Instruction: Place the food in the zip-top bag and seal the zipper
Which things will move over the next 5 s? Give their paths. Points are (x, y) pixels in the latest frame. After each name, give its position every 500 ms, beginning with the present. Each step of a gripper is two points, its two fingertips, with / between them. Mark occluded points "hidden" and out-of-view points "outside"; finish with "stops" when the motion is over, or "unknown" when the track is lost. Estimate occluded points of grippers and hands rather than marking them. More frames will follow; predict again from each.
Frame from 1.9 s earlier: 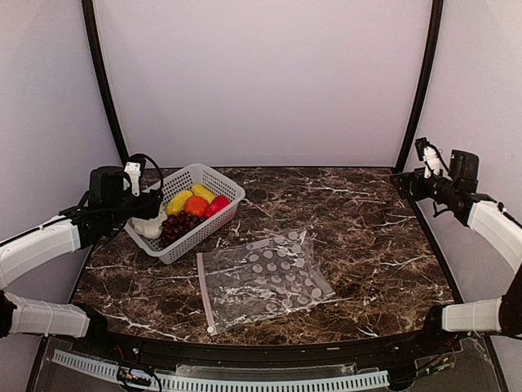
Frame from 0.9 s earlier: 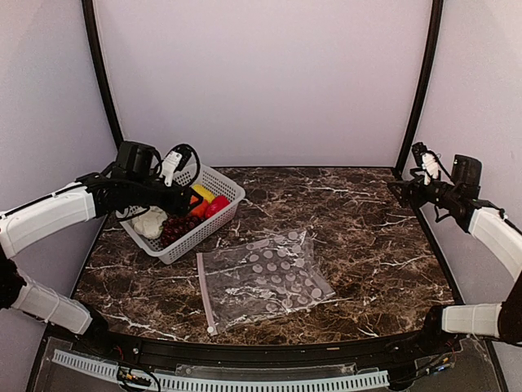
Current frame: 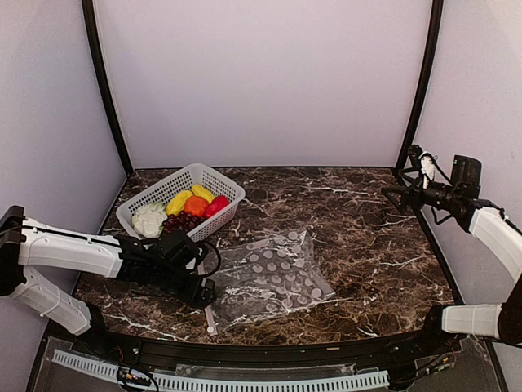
clear dotted zip-top bag: (261, 279) (316, 273) (316, 273) (316, 273) (316, 273) (316, 273) (316, 273) (316, 273) (316, 273) (316, 273) (320, 268)
white plastic basket: (182, 212) (182, 212) (182, 212) (182, 212) (181, 212) (180, 228) (188, 235) (193, 237) stops
bunch of purple grapes: (179, 228) (179, 228) (179, 228) (179, 228) (178, 228) (186, 245) (201, 253) (208, 253) hidden (208, 253) (208, 253)
white cauliflower: (149, 220) (149, 220) (149, 220) (149, 220) (149, 220) (153, 243) (165, 258) (170, 261) hidden (170, 261) (170, 261)
red bell pepper: (217, 207) (217, 207) (217, 207) (217, 207) (216, 205) (217, 212) (222, 218) hidden (225, 220) stops
small orange pumpkin: (196, 207) (196, 207) hidden (196, 207) hidden (188, 224) (195, 228) (200, 229) stops
yellow squash: (178, 203) (178, 203) hidden (178, 203) (176, 203) (170, 221) (174, 231) stops
yellow corn cob: (203, 194) (203, 194) (203, 194) (203, 194) hidden hidden hidden hidden (194, 216) stops
robot's left gripper: (189, 289)/(217, 298) (255, 279)/(281, 292) (202, 213)/(221, 226) (188, 219)/(201, 229) (196, 230)/(201, 233) (213, 238)/(218, 239) (234, 241)/(241, 239) (230, 232)/(248, 228) (251, 241)/(277, 256) (180, 222)/(208, 225) (165, 223)/(192, 224)
robot's right gripper: (383, 190)/(399, 173) (383, 191)/(399, 173) (382, 191)/(398, 173) (382, 192)/(398, 174) (382, 194)/(396, 176) (382, 195)/(396, 177) (381, 195)/(395, 177) (381, 195)/(395, 177) (337, 204)/(342, 188) (294, 276)/(295, 263) (327, 264)/(329, 254)

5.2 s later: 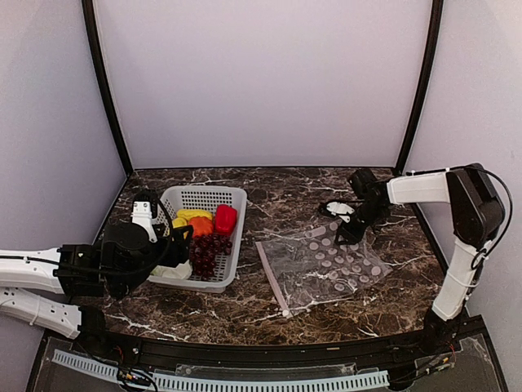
clear dotted zip-top bag: (321, 265) (324, 258) (325, 257) (325, 257) (325, 257) (329, 255) (336, 232) (324, 190) (308, 185) (307, 190) (303, 185)
robot's left gripper: (166, 227)/(192, 228) (165, 225)/(192, 227) (147, 224)/(173, 221) (133, 225)/(158, 219) (128, 228)/(151, 221) (129, 229)/(152, 222) (149, 225)/(176, 223) (246, 199)/(274, 194) (271, 189)/(290, 179) (286, 192)/(286, 192) (289, 188)/(290, 187)
robot's right gripper: (336, 243)/(341, 234) (325, 218)/(333, 206) (281, 259)/(291, 238) (266, 272)/(280, 252) (273, 274)/(286, 259) (281, 271)/(286, 265) (301, 229)/(302, 229) (308, 184)/(309, 184) (299, 181)/(300, 181) (297, 183)/(300, 181) (295, 182)/(308, 173)

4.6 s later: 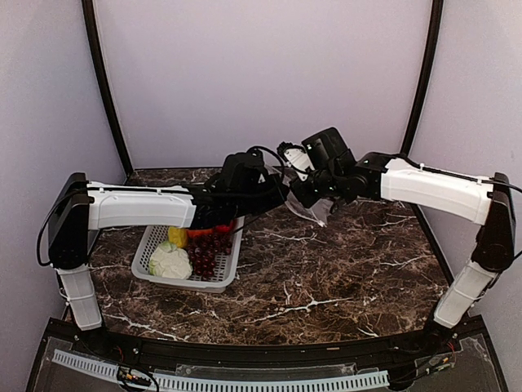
clear dotted zip-top bag: (307, 193) (301, 183) (302, 174) (318, 166) (319, 177) (312, 190) (311, 194) (311, 193) (309, 192) (309, 195) (311, 196)
bunch of purple grapes: (208, 253) (208, 253) (208, 253) (208, 253) (208, 253) (208, 254) (210, 247) (211, 209) (234, 176) (267, 162) (284, 160)
robot's left gripper: (288, 190)/(288, 190) (289, 188)/(290, 188) (286, 191)/(286, 191) (280, 186)/(298, 182) (197, 204)/(227, 208) (189, 246)/(212, 253) (202, 254)/(210, 257) (196, 205)/(201, 206) (222, 186)/(226, 186) (265, 172)/(268, 172) (284, 169)/(286, 168)
robot's right gripper: (293, 187)/(303, 179) (295, 182)/(301, 178) (318, 147)/(318, 147) (330, 146)/(331, 145) (322, 173)/(322, 173) (314, 185)/(314, 184) (313, 193)/(313, 193) (314, 191)/(314, 191) (305, 189)/(306, 188) (300, 192)/(301, 192) (297, 190)/(298, 190)

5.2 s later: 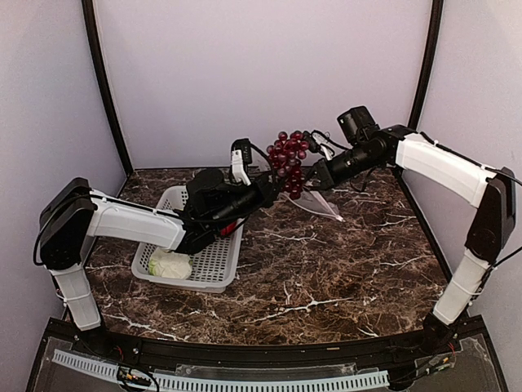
clear dotted zip-top bag: (312, 196) (323, 202) (326, 194) (334, 194) (337, 196) (331, 196) (318, 196) (311, 189) (305, 194) (300, 203) (312, 191)
bunch of purple grapes: (288, 162) (288, 171) (298, 171) (300, 183) (300, 186) (300, 181) (308, 203) (302, 220) (299, 216) (300, 208) (306, 210)
robot's left gripper: (284, 172)/(287, 172) (282, 180)/(284, 179) (301, 179)/(303, 178) (306, 192)/(308, 190) (308, 195)/(316, 184) (295, 197)/(312, 182) (287, 180)/(310, 165) (235, 155)/(262, 150) (187, 213)/(219, 221) (172, 228)/(203, 239) (155, 241)/(188, 251)
robot's right gripper: (301, 187)/(301, 187) (307, 170)/(308, 170) (308, 168)/(308, 168) (311, 172)/(312, 172) (309, 175)/(310, 175) (312, 171)/(312, 170) (313, 170)/(313, 170) (327, 134)/(328, 133) (340, 137)/(341, 136) (306, 186)/(307, 186) (325, 162)/(326, 162)

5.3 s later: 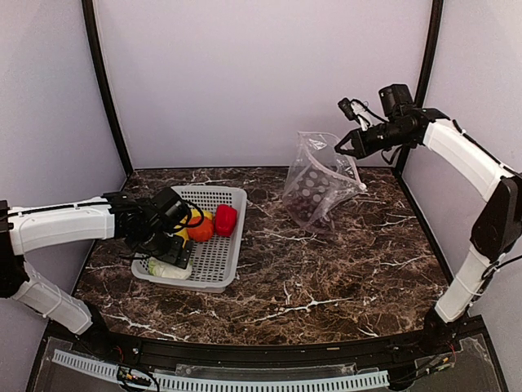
clear dotted zip-top bag: (320, 183) (310, 196) (307, 201) (307, 201) (307, 201) (308, 201) (308, 201) (311, 194) (320, 187) (318, 195) (308, 207)
white plastic basket: (193, 237) (193, 237) (207, 234) (222, 231) stops
bunch of purple grapes: (311, 212) (306, 207) (303, 204) (303, 204) (303, 204) (303, 204) (303, 204) (304, 207) (311, 211) (313, 215) (308, 224)
white cauliflower: (170, 262) (170, 262) (187, 259) (207, 257) (209, 257) (213, 257) (223, 255) (219, 234) (214, 215) (232, 210) (269, 200)
red bell pepper: (225, 220) (225, 220) (234, 215) (244, 211) (244, 211) (244, 211) (244, 210) (245, 208) (245, 208) hidden hidden
small orange pumpkin: (200, 229) (200, 229) (212, 226) (224, 223) (224, 223) (224, 223) (225, 221) hidden (226, 220) hidden hidden
yellow squash: (178, 233) (178, 233) (190, 231) (203, 229) stops
yellow corn cob: (194, 216) (194, 216) (203, 214) (213, 212) (213, 212) (213, 212) (213, 211) hidden hidden hidden hidden
robot's left gripper: (155, 248)/(187, 258) (156, 255)/(188, 265) (167, 251)/(198, 261) (193, 230)/(222, 234) (182, 249)/(210, 249) (193, 258)/(221, 254) (206, 259)/(234, 254) (204, 240)/(225, 237) (198, 216)/(217, 217) (213, 217)/(230, 220) (253, 190)/(265, 195)
robot's right gripper: (336, 150)/(336, 150) (315, 176)/(315, 176) (314, 179)/(315, 179) (315, 181)/(315, 181) (314, 181)/(315, 181) (316, 180)/(316, 179) (315, 181)/(316, 180) (318, 179)/(318, 179) (338, 122)/(339, 121) (316, 179)/(316, 178) (298, 168)/(298, 168)

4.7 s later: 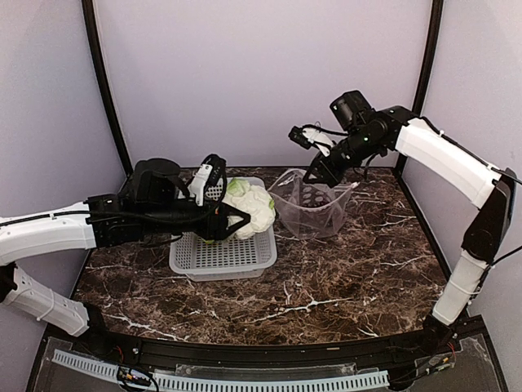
clear dotted zip-top bag: (312, 204) (305, 209) (306, 206) (301, 209) (300, 207) (310, 198) (313, 199) (304, 203) (303, 206) (311, 199) (338, 145)
bunch of purple grapes: (311, 217) (305, 229) (305, 232) (304, 233) (305, 233) (317, 227) (319, 228) (312, 241) (309, 247) (312, 244) hidden
white cauliflower: (248, 209) (287, 192) (294, 202) (284, 195) (282, 185) (300, 175) (306, 174) (300, 190) (301, 221) (303, 219) (337, 144)
robot's left gripper: (233, 211)/(248, 217) (276, 193)/(287, 197) (281, 206)/(296, 209) (270, 202)/(285, 197) (268, 192)/(279, 182) (295, 173)/(305, 162) (293, 175)/(315, 155) (268, 163)/(290, 142) (271, 191)/(283, 183) (296, 169)/(297, 169) (319, 156)/(319, 156)
robot's right gripper: (305, 180)/(305, 180) (291, 175)/(291, 174) (295, 169)/(295, 169) (294, 176)/(294, 176) (300, 167)/(300, 166) (319, 151)/(319, 151) (313, 154)/(313, 154) (315, 157)/(315, 156) (311, 159)/(312, 159) (323, 147)/(324, 147) (340, 121)/(341, 121)

